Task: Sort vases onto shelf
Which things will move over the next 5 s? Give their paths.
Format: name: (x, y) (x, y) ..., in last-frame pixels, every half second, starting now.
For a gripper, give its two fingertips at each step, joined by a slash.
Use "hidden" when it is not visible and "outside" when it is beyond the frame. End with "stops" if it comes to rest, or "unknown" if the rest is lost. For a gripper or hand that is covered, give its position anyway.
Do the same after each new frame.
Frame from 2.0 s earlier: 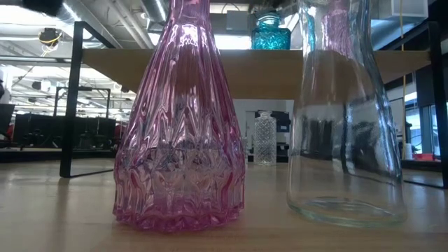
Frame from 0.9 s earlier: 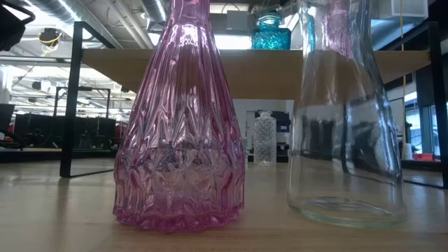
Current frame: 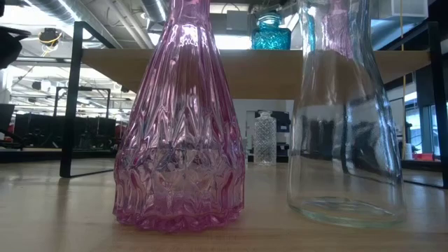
round clear glass vase: hidden hidden (1, 39) hidden hidden hidden (196, 29) (206, 38) (213, 45) stops
left gripper: outside outside outside outside outside outside (185, 16)/(206, 14) (192, 19)/(212, 17) (196, 21)/(215, 19) (194, 22)/(214, 18) (190, 21)/(215, 16)

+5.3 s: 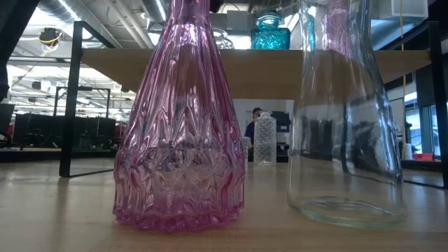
rounded teal embossed vase: hidden hidden hidden hidden hidden hidden (139, 109) (148, 68) (174, 8) (208, 7) (218, 7)
left gripper: (188, 21)/(216, 14) (165, 49)/(195, 45) (143, 115)/(170, 110) (146, 128)/(177, 125) (155, 132)/(179, 130) (149, 121)/(168, 120) (136, 102)/(154, 102) (137, 54)/(157, 54) (150, 4)/(175, 0) outside outside

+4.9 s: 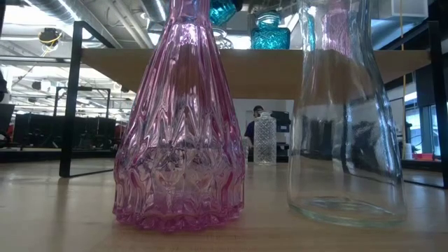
rounded teal embossed vase: (218, 7) (218, 7) (211, 1) hidden hidden hidden hidden hidden hidden (209, 16) (211, 17)

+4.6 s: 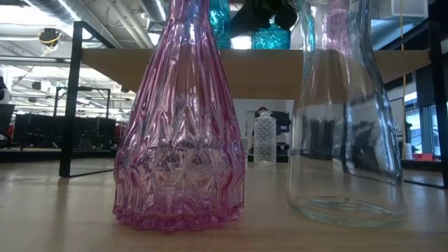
rounded teal embossed vase: (209, 16) (212, 17) (210, 18) (207, 19) (206, 19) (206, 20) (205, 20) stops

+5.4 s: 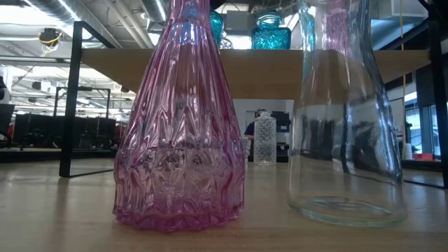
rounded teal embossed vase: (205, 27) (203, 27) (200, 28) (200, 25) (223, 21) (252, 19) stops

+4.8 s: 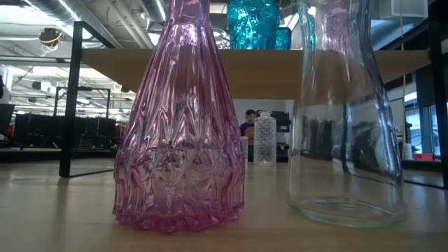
rounded teal embossed vase: (253, 20) (253, 20) (255, 21) (262, 23) (269, 24) (283, 27) stops
left gripper: outside outside (230, 9)/(236, 3) (235, 15)/(241, 9) (241, 21)/(246, 14) (250, 26)/(256, 19) outside outside outside outside outside

